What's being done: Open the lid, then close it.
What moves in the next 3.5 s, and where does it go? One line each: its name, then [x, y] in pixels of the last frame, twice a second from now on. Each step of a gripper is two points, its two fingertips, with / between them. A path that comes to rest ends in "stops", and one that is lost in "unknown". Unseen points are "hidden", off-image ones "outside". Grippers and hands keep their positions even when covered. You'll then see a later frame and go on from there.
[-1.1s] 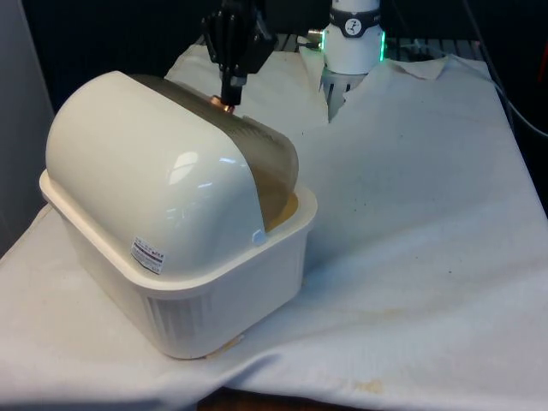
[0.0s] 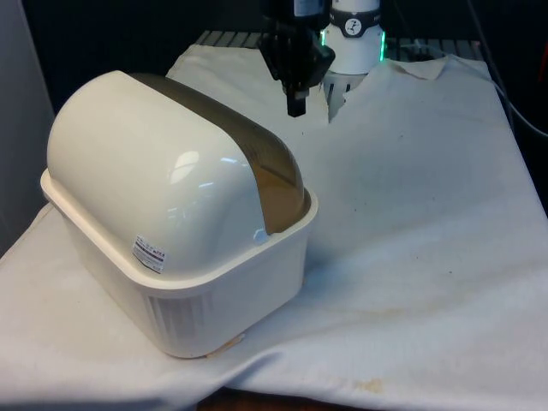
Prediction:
black robot gripper: [295, 115]/[300, 113] [320, 109]/[325, 108] [341, 93]/[346, 92] [345, 85]/[350, 84] [345, 84]/[350, 83] [345, 85]/[350, 85] [344, 88]/[350, 88] [345, 91]/[350, 91]

